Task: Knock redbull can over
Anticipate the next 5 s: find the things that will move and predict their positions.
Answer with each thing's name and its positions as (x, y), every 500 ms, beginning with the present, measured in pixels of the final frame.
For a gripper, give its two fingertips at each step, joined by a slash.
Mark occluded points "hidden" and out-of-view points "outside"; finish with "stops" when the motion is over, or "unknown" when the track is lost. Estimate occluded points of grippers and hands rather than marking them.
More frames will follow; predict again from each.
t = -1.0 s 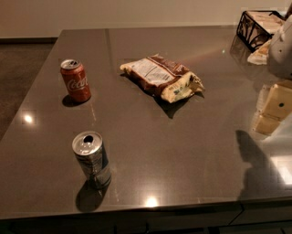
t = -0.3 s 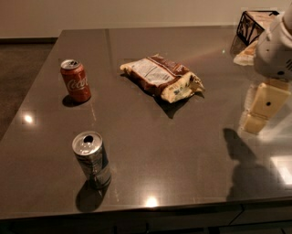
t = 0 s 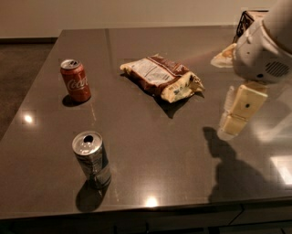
silver Red Bull can: (93, 159) (93, 159) (93, 159) (93, 159) (93, 159) (93, 159) (93, 159) (95, 156) (102, 147) (116, 132) (125, 124)
robot gripper: (223, 137)/(212, 62) (182, 151)/(167, 74) (154, 170)/(136, 88) (141, 179)/(121, 97) (128, 187)/(106, 105) (115, 192)/(93, 114) (102, 190)/(85, 123) (93, 173)/(84, 136) (98, 159)/(94, 130) (112, 144)/(108, 115) (122, 135)/(118, 107)

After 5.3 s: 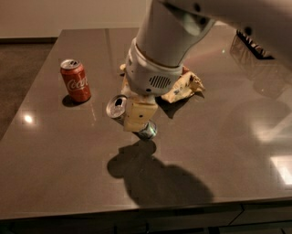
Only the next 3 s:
silver Red Bull can: (131, 118) (131, 117) (131, 115) (129, 114) (125, 114) (121, 114) (119, 114)
robot gripper: (129, 130)/(125, 101) (129, 130)/(125, 102) (129, 130)/(125, 102) (128, 131)/(122, 103) (126, 133)/(113, 106) (125, 134)/(107, 108) (123, 136)/(103, 111)

